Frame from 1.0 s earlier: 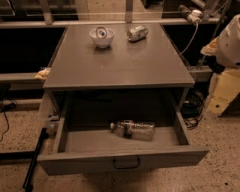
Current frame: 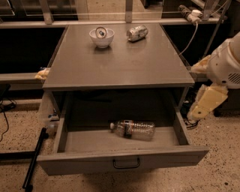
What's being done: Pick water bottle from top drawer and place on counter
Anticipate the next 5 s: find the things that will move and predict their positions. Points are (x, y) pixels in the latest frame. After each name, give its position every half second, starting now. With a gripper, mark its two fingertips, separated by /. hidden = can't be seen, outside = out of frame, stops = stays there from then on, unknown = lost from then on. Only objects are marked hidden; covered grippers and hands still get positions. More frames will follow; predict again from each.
robot gripper with yellow fingers: (189, 118)/(190, 70) (179, 121)/(184, 78) (178, 123)/(184, 76) (173, 125)/(179, 81) (160, 134)/(167, 92) (144, 137)/(154, 100) (138, 138)/(147, 103) (134, 139)/(142, 106) (131, 142)/(137, 111) (130, 138)/(136, 115) (133, 131)/(136, 117)

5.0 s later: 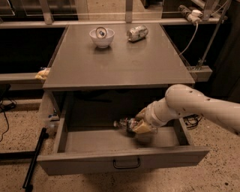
clear plastic water bottle: (137, 126) (147, 119) (162, 108) (169, 93) (165, 89) (155, 76) (147, 64) (142, 62) (138, 62) stops
robot gripper with yellow fingers: (133, 131)/(136, 117) (143, 123)/(145, 109) (157, 112)/(158, 98) (163, 97)/(165, 82) (159, 94)/(162, 78) (150, 81)/(153, 66) (143, 68)/(145, 56) (138, 66)/(141, 53) (134, 65)/(138, 54) stops

